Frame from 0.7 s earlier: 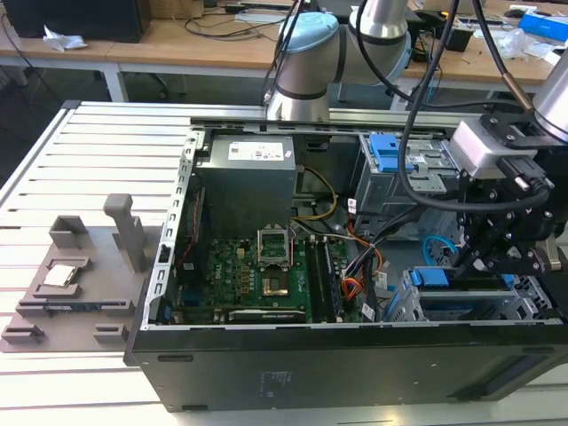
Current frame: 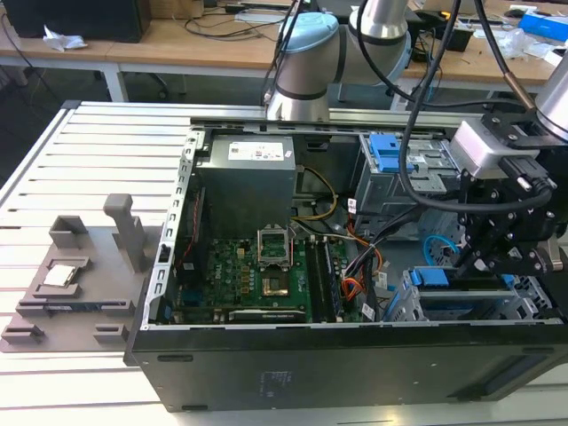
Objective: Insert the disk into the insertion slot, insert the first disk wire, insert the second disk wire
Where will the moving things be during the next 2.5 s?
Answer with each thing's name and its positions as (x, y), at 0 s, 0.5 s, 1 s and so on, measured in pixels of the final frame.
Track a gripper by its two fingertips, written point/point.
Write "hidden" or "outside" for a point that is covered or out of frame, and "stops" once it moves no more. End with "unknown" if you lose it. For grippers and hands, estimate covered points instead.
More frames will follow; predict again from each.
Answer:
gripper: (462, 266)/(465, 271) (463, 265)/(466, 270) (462, 267)/(465, 273) (462, 268)/(465, 273) (460, 266)/(466, 276) (473, 246)/(479, 256)

